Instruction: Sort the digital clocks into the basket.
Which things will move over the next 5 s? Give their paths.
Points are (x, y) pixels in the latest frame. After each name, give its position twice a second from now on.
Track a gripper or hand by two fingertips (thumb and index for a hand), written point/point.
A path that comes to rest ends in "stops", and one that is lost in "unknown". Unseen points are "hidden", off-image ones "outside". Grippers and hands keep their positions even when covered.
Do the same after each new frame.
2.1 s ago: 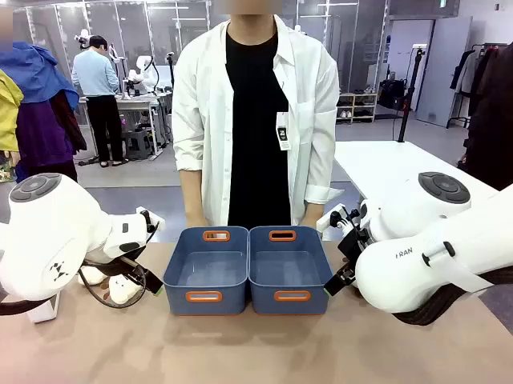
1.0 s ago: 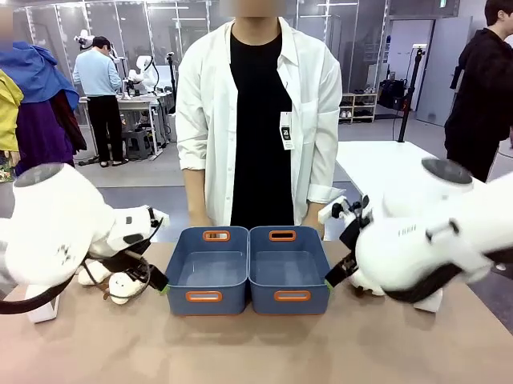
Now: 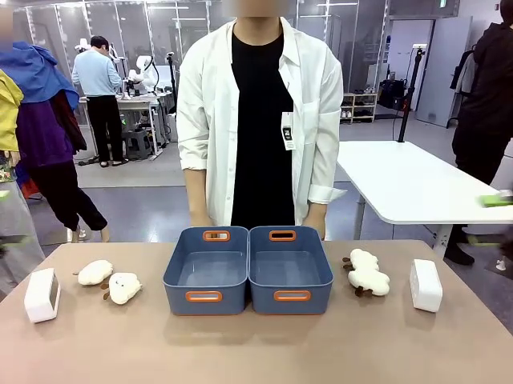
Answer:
white plush sheep: (362, 261) (362, 261) (362, 261) (362, 260) (359, 258) (353, 229) (317, 216) (292, 234) (286, 258) (282, 272) (283, 270)
left gripper: (9, 194)/(26, 239) outside outside outside outside outside outside outside outside outside (38, 261)/(1, 281)
hand on the left: (212, 238)/(205, 250) (212, 238)/(205, 250) (211, 238)/(205, 250) (211, 237)/(204, 249) (210, 237)/(204, 249) (210, 237)/(203, 249) (208, 238)/(202, 250) (208, 237)/(202, 249) (210, 235)/(204, 247) (215, 234)/(209, 246) (234, 235)/(228, 247)
hand on the right: (305, 234)/(313, 242) (307, 232)/(315, 239) (319, 228)/(330, 233) (351, 245)/(373, 249) (345, 253)/(364, 266) (338, 223)/(356, 235) (306, 207)/(317, 220) (283, 224)/(289, 240) (278, 248)/(282, 267) (275, 250)/(278, 269) (293, 205)/(292, 217)

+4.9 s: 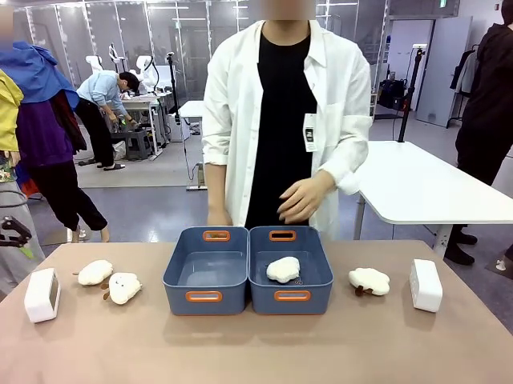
white digital clock: (42, 295) (42, 295) (42, 295) (42, 296) (36, 294) (22, 278) (32, 267) (38, 265) stops
white plush sheep: (123, 287) (123, 287) (123, 287) (123, 287) (123, 287) (123, 287) (123, 287) (125, 289) (126, 266) (212, 214) (281, 213)
left gripper: (33, 257)/(0, 276) (56, 280)/(7, 300) (61, 292)/(16, 305) (59, 297)/(23, 303) (49, 300)/(25, 301) (35, 286)/(12, 288) (42, 279)/(24, 279) (46, 278)/(30, 277) stops
hand on the left: (230, 234)/(224, 246) (250, 235)/(244, 247) (250, 235)/(243, 247) (241, 235)/(234, 247) (223, 234)/(216, 246) (210, 234)/(204, 246) (168, 246)/(140, 259) (145, 270)/(121, 289) (140, 261)/(125, 277) (221, 201)/(220, 217) (286, 200)/(296, 216)
hand on the right: (281, 198)/(277, 211) (343, 237)/(350, 241) (343, 236)/(347, 241) (331, 237)/(337, 245) (309, 236)/(317, 245) (301, 235)/(308, 244) (295, 231)/(302, 240) (294, 225)/(302, 235) (297, 225)/(305, 234) (305, 228)/(316, 238) (312, 228)/(322, 240)

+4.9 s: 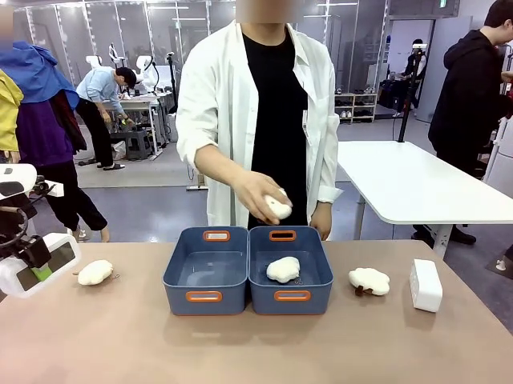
white digital clock: (38, 266) (38, 266) (44, 264) (48, 260) (61, 256) (112, 250) (163, 244) (203, 238) (204, 244) (206, 257) (207, 261)
white plush sheep: (276, 204) (303, 250) (303, 266) (307, 263) stops
left gripper: (46, 278)/(30, 278) (46, 278)/(30, 278) (52, 278)/(36, 277) (56, 274)/(39, 273) (69, 269)/(52, 269) (121, 261)/(102, 260) (173, 253)/(153, 252) (215, 245)/(193, 244) (215, 252)/(193, 251) (216, 262)/(195, 262) (223, 260)/(193, 261)
hand on the left: (281, 190)/(291, 206) (309, 241)/(317, 255) (305, 257)/(316, 270) (261, 235)/(263, 244) (225, 219)/(219, 225) (218, 225)/(212, 233) (211, 232)/(205, 241) (205, 237)/(198, 248) (202, 237)/(196, 248) (206, 237)/(200, 248) (211, 237)/(205, 248)
hand on the right: (312, 228)/(322, 240) (313, 227)/(322, 239) (317, 228)/(322, 239) (329, 233)/(336, 243) (336, 237)/(344, 245) (324, 236)/(331, 245) (311, 235)/(318, 244) (300, 234)/(307, 244) (301, 234)/(310, 243) (304, 234)/(314, 242) (306, 234)/(316, 242)

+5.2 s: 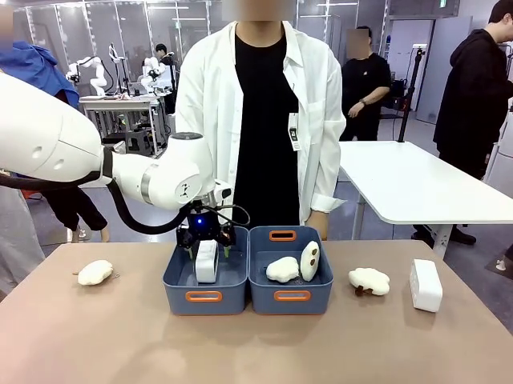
white plush sheep: (370, 282) (370, 282) (370, 282) (370, 282) (370, 282) (370, 282) (370, 282) (370, 282) (370, 282) (355, 252) (338, 214)
left gripper: (227, 257)/(192, 258) (223, 251)/(186, 253) (217, 241)/(181, 246) (174, 182)/(139, 201) outside outside outside outside outside outside outside
hand on the right: (307, 234)/(317, 242) (307, 234)/(317, 242) (307, 234)/(317, 242) (307, 234)/(317, 242) (306, 233)/(317, 241) (306, 232)/(317, 241) (306, 231)/(319, 240) (313, 234)/(328, 244) (341, 260)/(363, 274) (336, 237)/(356, 252) (323, 203)/(340, 218)

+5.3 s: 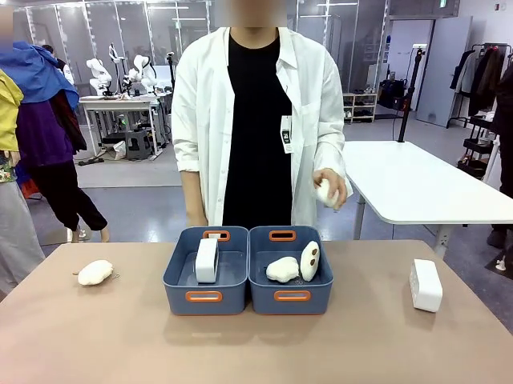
white plush sheep: (327, 192) (287, 262) (292, 277) stops
white plush sheep: (95, 273) (95, 273) (95, 273) (95, 273) (95, 273) (95, 273) (95, 273) (95, 273) (95, 273) (97, 272) (106, 270)
right gripper: outside outside outside outside (470, 238)/(508, 254) (441, 273)/(486, 282) (431, 276)/(476, 286) (422, 279)/(467, 290) (408, 280)/(453, 289) (399, 280)/(441, 287) (408, 278)/(443, 285)
hand on the left: (208, 237)/(201, 249) (197, 234)/(192, 246) (185, 231)/(180, 242) (201, 232)/(196, 244) (226, 234)/(220, 246) (226, 234)/(220, 246) (210, 233)/(204, 244) (195, 231)/(188, 242) (182, 229)/(177, 238) (169, 230)/(163, 238) (155, 246)/(135, 254)
hand on the right: (316, 182)/(330, 197) (273, 255)/(281, 273) (272, 267)/(284, 286) (270, 201)/(269, 214) (319, 230)/(324, 239) (319, 233)/(324, 241) (304, 235)/(310, 243) (289, 237)/(296, 246) (289, 236)/(296, 246) (290, 235)/(296, 244) (292, 232)/(299, 242)

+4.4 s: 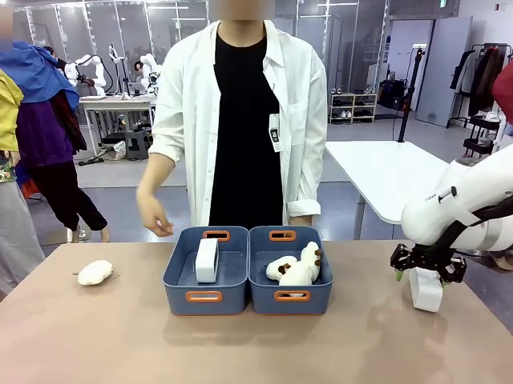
white digital clock: (426, 286) (430, 282) (433, 278) (426, 270) (380, 244) (334, 218) hidden hidden hidden hidden (403, 222)
white plush sheep: (95, 273) (104, 271) (113, 269) (130, 262) (185, 238) (239, 214) (288, 246) (293, 260) stops
right gripper: (398, 280)/(441, 288) (406, 279)/(442, 285) (414, 277)/(444, 282) (412, 271)/(435, 275) (367, 246)/(388, 249) (321, 222)/(341, 223) outside outside outside outside (387, 219)/(405, 223)
hand on the left: (172, 227)/(168, 234) (158, 243)/(141, 250) (144, 259)/(113, 266) (144, 265)/(105, 274) (198, 234)/(176, 249) (252, 202)/(246, 223) (300, 238)/(306, 252) (315, 250)/(319, 273) (269, 236)/(269, 253) (222, 223)/(217, 231) (219, 226)/(212, 237)
hand on the right: (289, 235)/(296, 245) (292, 233)/(299, 243) (294, 231)/(302, 240) (297, 229)/(304, 238) (300, 228)/(308, 238) (304, 227)/(311, 237) (307, 225)/(318, 236) (311, 223)/(318, 233) (317, 230)/(323, 238) (320, 236)/(327, 244) (314, 235)/(322, 244)

